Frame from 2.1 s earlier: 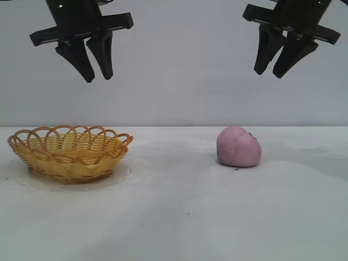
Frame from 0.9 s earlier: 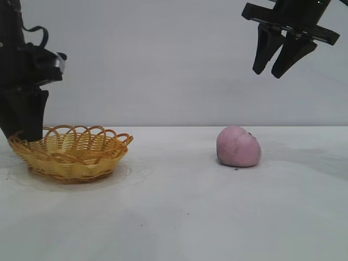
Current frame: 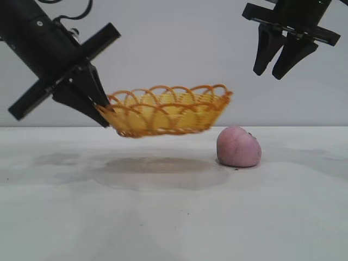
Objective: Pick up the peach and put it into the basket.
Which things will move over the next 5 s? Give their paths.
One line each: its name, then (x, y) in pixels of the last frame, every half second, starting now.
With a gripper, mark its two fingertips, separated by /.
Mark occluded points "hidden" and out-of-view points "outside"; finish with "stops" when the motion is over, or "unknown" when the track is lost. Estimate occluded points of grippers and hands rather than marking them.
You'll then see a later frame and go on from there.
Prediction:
yellow wicker basket: (165, 111) (163, 153) (156, 164) stops
pink peach: (238, 147) (238, 147) (238, 147) (238, 147) (238, 147) (238, 147) (238, 147) (238, 147) (238, 147) (231, 138) (198, 93)
left gripper: (105, 126)/(111, 114) (97, 168)/(105, 154) (85, 179)/(102, 161) (66, 175)/(102, 150) (0, 129)/(15, 121) outside outside outside outside outside outside
right gripper: (258, 74)/(277, 78) (258, 74)/(277, 78) (257, 74)/(277, 78) (257, 74)/(277, 78) (257, 73)/(276, 78) (254, 73)/(273, 77) (247, 84)/(266, 88) (245, 104)/(265, 110) (243, 107)/(263, 113) (227, 114)/(247, 119) (195, 70)/(213, 70)

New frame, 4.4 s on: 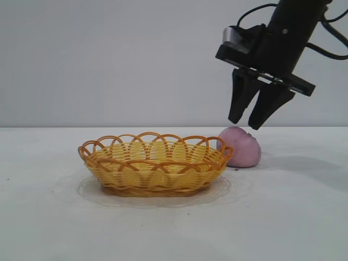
pink peach: (238, 147) (204, 102) (171, 57) (150, 118) (152, 151) (148, 155) stops
right gripper: (233, 122)/(254, 129) (201, 79)/(219, 80) (169, 35)/(185, 31) (150, 99)/(165, 96) (146, 138)/(165, 136) (161, 116)/(192, 124) (258, 87)/(286, 91) (290, 83)/(318, 85) outside outside outside

